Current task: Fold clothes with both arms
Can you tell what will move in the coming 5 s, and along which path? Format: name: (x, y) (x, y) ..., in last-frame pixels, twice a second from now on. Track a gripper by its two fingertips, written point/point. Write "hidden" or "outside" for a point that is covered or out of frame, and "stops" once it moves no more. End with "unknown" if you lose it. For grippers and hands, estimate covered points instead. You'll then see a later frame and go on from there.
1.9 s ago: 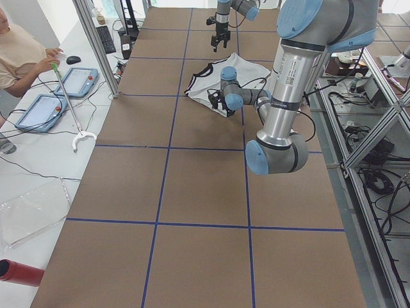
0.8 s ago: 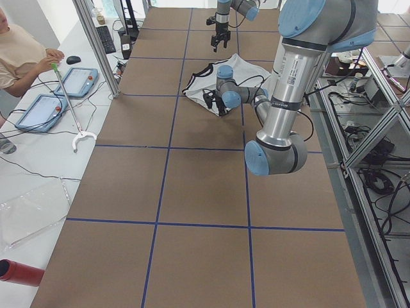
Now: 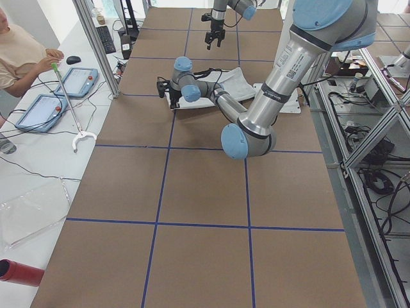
white shirt with black trim: (211, 89) (205, 91) (198, 92) (193, 94) (193, 94) (193, 94) (193, 94) (193, 94) (193, 94) (196, 93) (197, 92)
robot's left gripper: (172, 108)/(172, 108) (149, 103)/(149, 103) (147, 99)/(146, 95) (159, 102)/(158, 94) (164, 107)/(163, 99) (169, 112)/(168, 104) (171, 114)/(169, 107) stops
robot's right gripper: (209, 51)/(218, 48) (202, 50)/(211, 48) (200, 56)/(209, 54) (205, 66)/(210, 61) (217, 72)/(215, 65) (228, 80)/(225, 76) (229, 85)/(227, 81) (229, 84)/(228, 83) (227, 80)/(227, 80) (233, 76)/(233, 76) (233, 78)/(232, 74)

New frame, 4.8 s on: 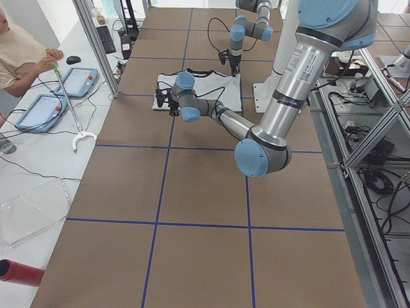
robot's left gripper: (171, 114)/(169, 107) (171, 115)/(169, 108) (171, 115)/(169, 108) (171, 114)/(170, 107) (170, 113)/(169, 105) (170, 112)/(169, 105) (170, 113)/(169, 106) (170, 113)/(169, 106) (170, 113)/(169, 106) (174, 111)/(173, 103) (205, 109)/(202, 101)
robot's right gripper: (234, 77)/(233, 76) (233, 77)/(231, 69) (228, 77)/(234, 71) (230, 79)/(239, 74) (233, 80)/(241, 75) (235, 81)/(242, 77) (234, 82)/(241, 78) (235, 81)/(239, 79) stops

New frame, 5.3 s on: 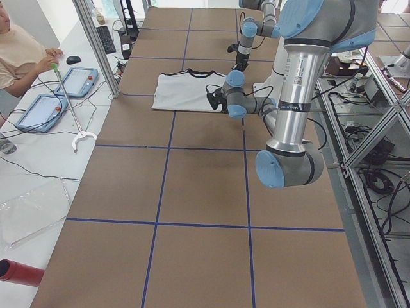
robot's left gripper: (221, 111)/(217, 103) (239, 113)/(234, 105) (242, 115)/(237, 107) (242, 114)/(237, 107) (240, 112)/(238, 108) (239, 109)/(239, 108) (243, 96)/(243, 96) (247, 85)/(247, 84) (221, 79)/(221, 79) (191, 87)/(191, 87) (175, 94)/(175, 94)
robot's right gripper: (237, 79)/(237, 79) (237, 79)/(237, 79) (237, 79)/(237, 79) (237, 79)/(237, 79) (237, 79)/(237, 79) (237, 79)/(237, 79) (239, 73)/(239, 73) (240, 64)/(241, 64) (217, 58)/(218, 58) (196, 61)/(197, 61) (183, 68)/(184, 68)

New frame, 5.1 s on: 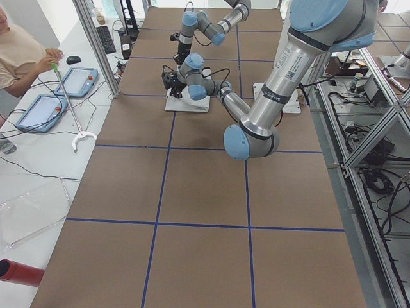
robot's left gripper: (171, 95)/(171, 95) (156, 104)/(155, 99) (145, 109)/(146, 103) (132, 128)/(136, 121) (121, 166)/(129, 157) (118, 196)/(133, 178) (129, 213)/(142, 193) (131, 215)/(142, 194) (143, 211)/(151, 189) (159, 206)/(167, 184) (160, 204)/(168, 182)
robot's right gripper: (180, 69)/(182, 69) (161, 63)/(167, 60) (156, 47)/(162, 42) (162, 27)/(165, 22) (174, 8)/(176, 3) (187, 3)/outside (190, 8)/(190, 3) (190, 9)/(190, 4) (193, 9)/(193, 4) (197, 9)/(197, 4) (198, 9)/(198, 4)

